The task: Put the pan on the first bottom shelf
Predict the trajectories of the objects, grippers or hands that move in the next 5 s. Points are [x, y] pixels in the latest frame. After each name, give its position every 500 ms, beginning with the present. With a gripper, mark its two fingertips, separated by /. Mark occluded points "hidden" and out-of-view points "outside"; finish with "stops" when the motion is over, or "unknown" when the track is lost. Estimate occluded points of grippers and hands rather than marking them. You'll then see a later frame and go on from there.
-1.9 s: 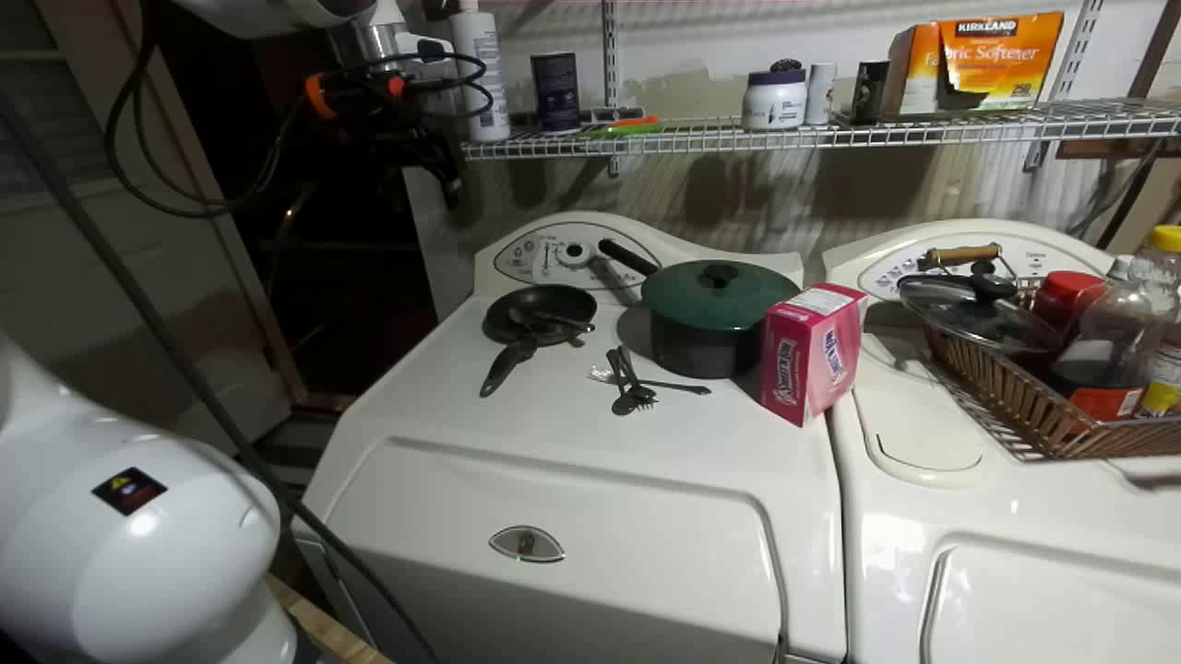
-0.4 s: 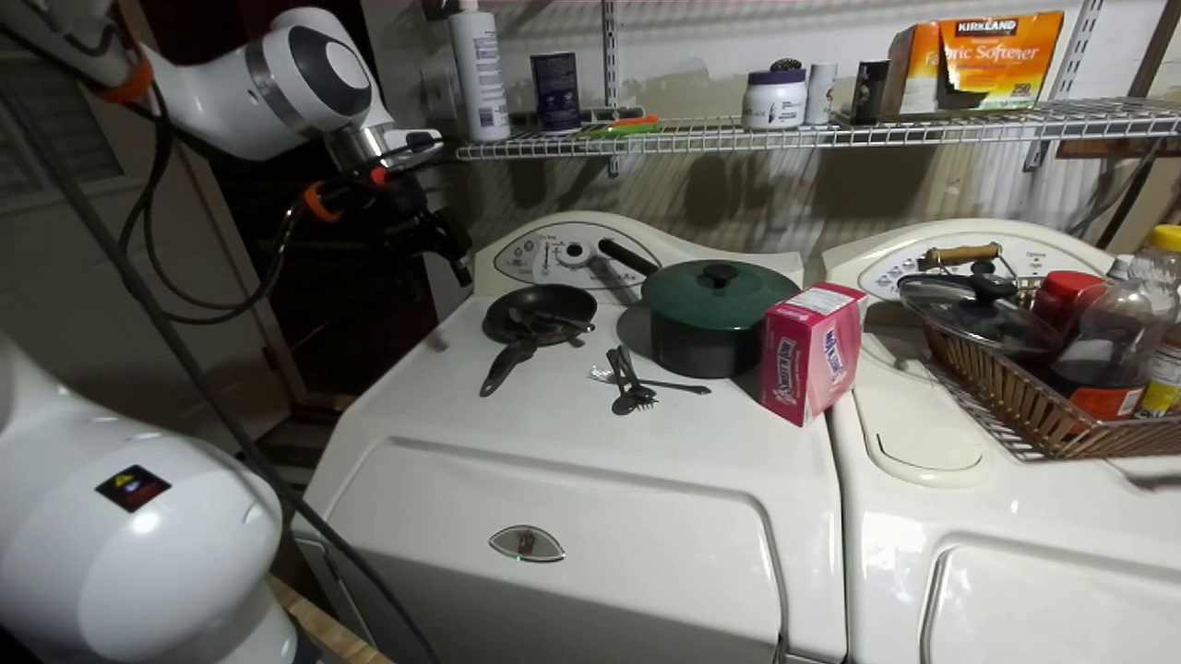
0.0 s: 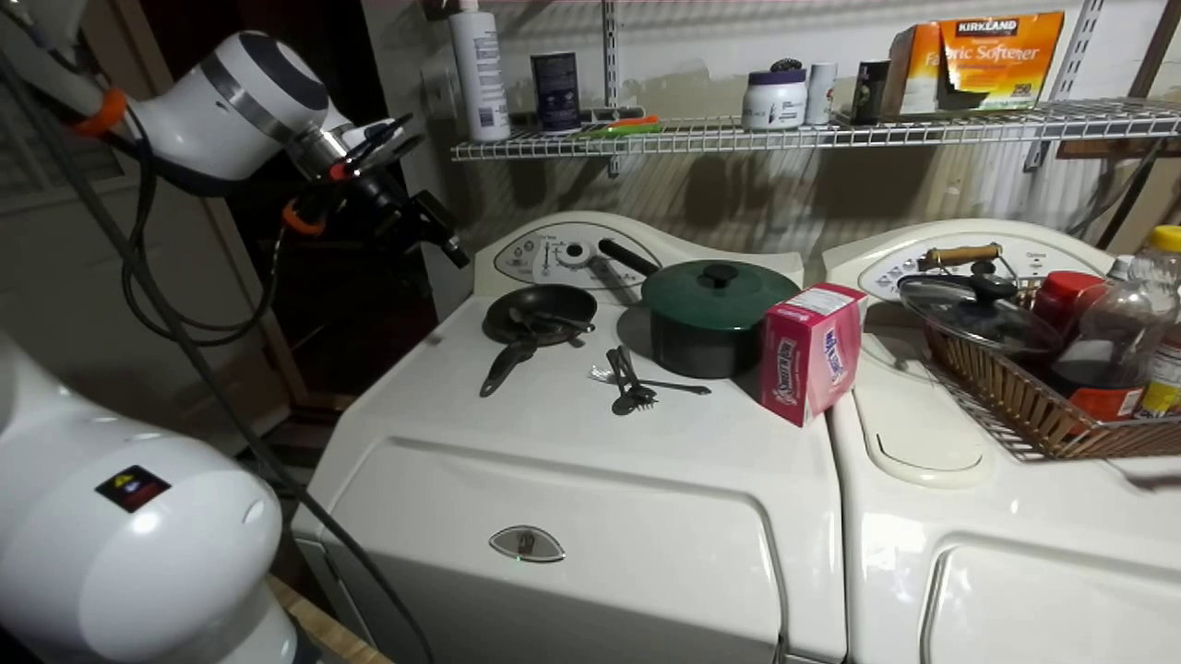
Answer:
gripper: [464, 264]/[431, 290] [461, 267]/[430, 294] [460, 262]/[436, 299] [457, 291]/[440, 336] [484, 309]/[476, 349] [492, 311]/[485, 350] [499, 320]/[492, 360] [515, 336]/[511, 375] [532, 361]/[530, 378] [531, 355]/[528, 380] [525, 327]/[522, 371]

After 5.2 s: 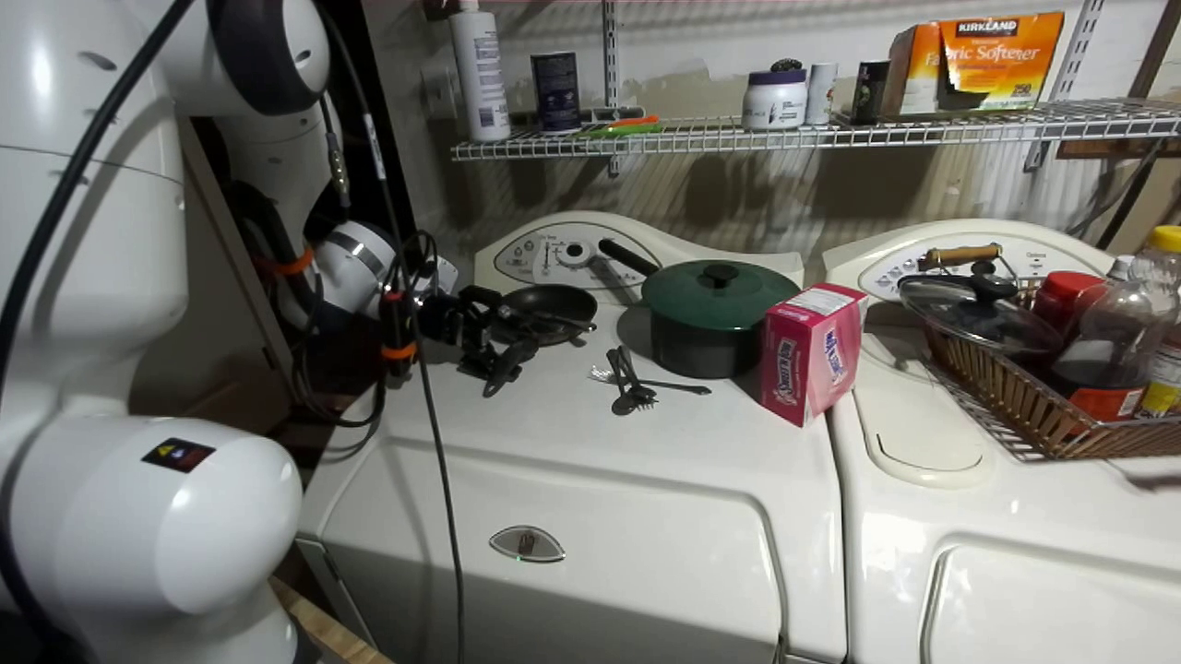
small black frying pan: [537, 323] [539, 323] [545, 323] [556, 325] [564, 313] [565, 294] [574, 284] [587, 268] [601, 227] [599, 185] [598, 190]
black cooking utensil: [554, 321] [555, 319] [560, 321] [570, 326] [577, 314] [577, 296] [585, 285] [599, 270] [616, 227] [622, 180] [622, 183]
gripper: [522, 324]/[519, 368] [521, 336]/[519, 359] [521, 349]/[520, 362] [521, 345]/[520, 360] [513, 327]/[514, 343] [497, 306]/[500, 324] [505, 299]/[508, 318] [520, 278]/[524, 299] [534, 225]/[537, 248] [536, 186]/[541, 210] [536, 190]/[541, 214]

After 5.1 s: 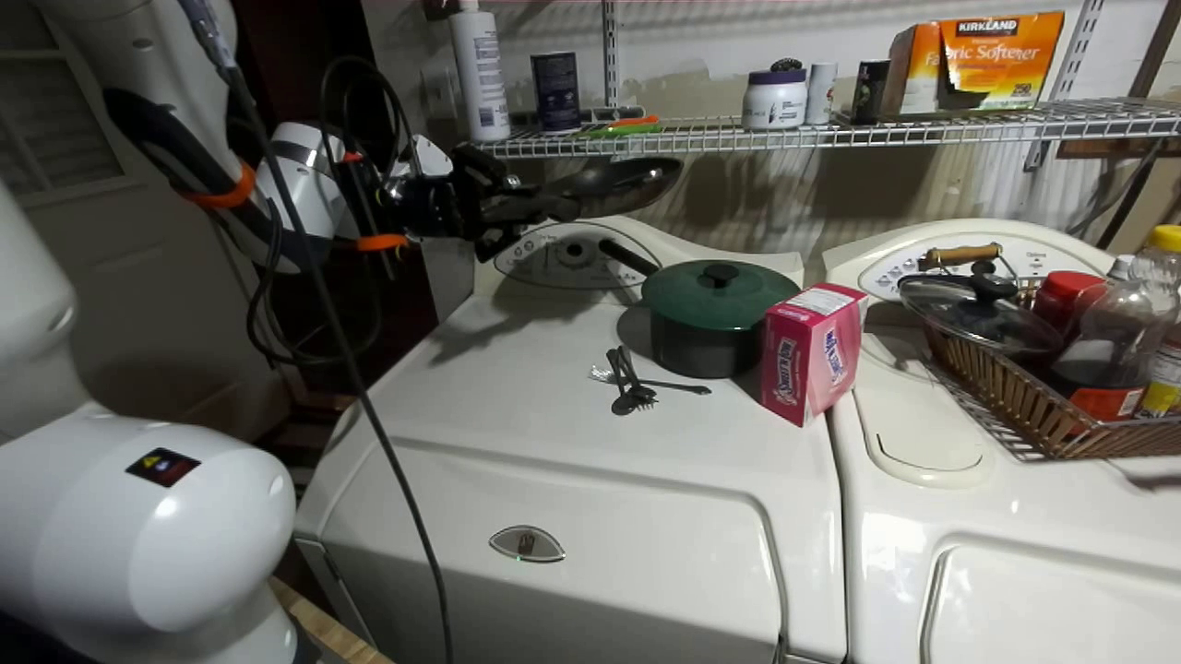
small black frying pan: [598, 192] [606, 202] [642, 194] [658, 151] [674, 108] [683, 73] [667, 70] [662, 59] [666, 77] [669, 95] [670, 98]
black cooking utensil: [622, 184] [634, 195] [672, 186] [691, 140] [710, 93] [722, 55] [707, 51] [700, 38] [704, 56] [708, 76] [709, 79]
gripper: [536, 190]/[541, 214] [548, 200]/[552, 224] [575, 194]/[579, 219] [603, 148]/[607, 174] [651, 75]/[652, 102] [662, 31]/[661, 59] [653, 21]/[652, 47] [650, 5]/[651, 29] [658, 36]/[660, 58] [666, 62]/[667, 82] [664, 66]/[666, 86]

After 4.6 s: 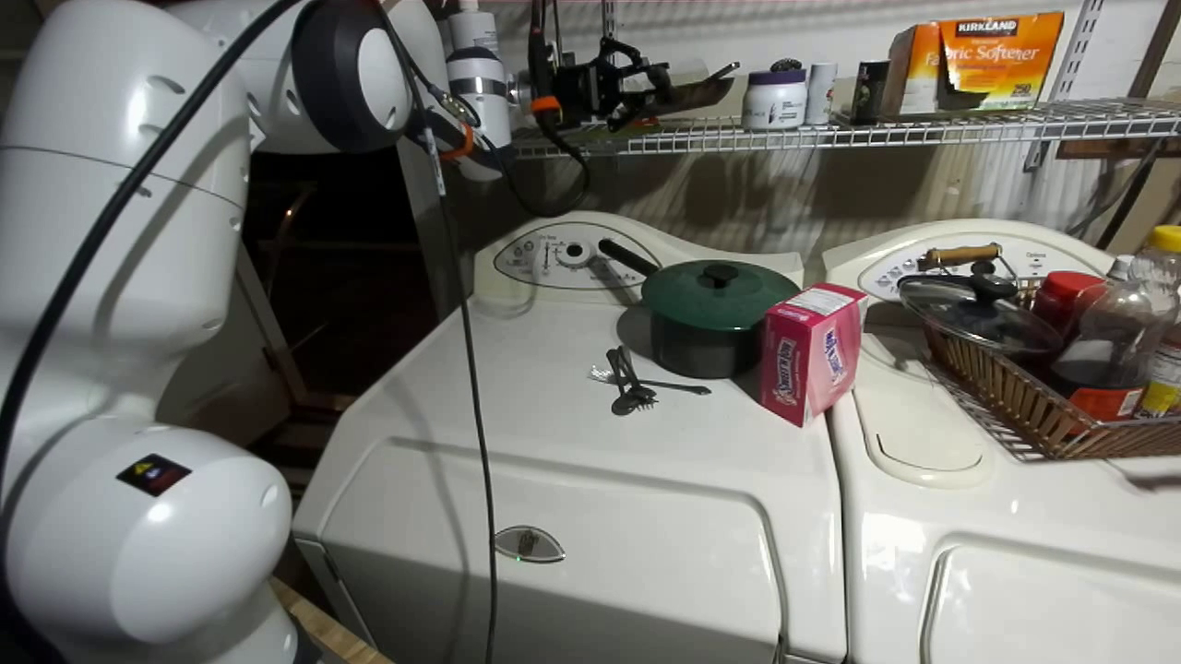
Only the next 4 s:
black cooking utensil: [709, 79] [709, 81] [709, 105] [702, 105] stops
gripper: [666, 63]/[667, 83] [664, 65]/[666, 87] [658, 36]/[663, 91] [638, 28]/[644, 92] [619, 38]/[622, 99] [606, 58]/[604, 116] [598, 56]/[595, 113] [595, 85]/[581, 137] [589, 79]/[573, 132]

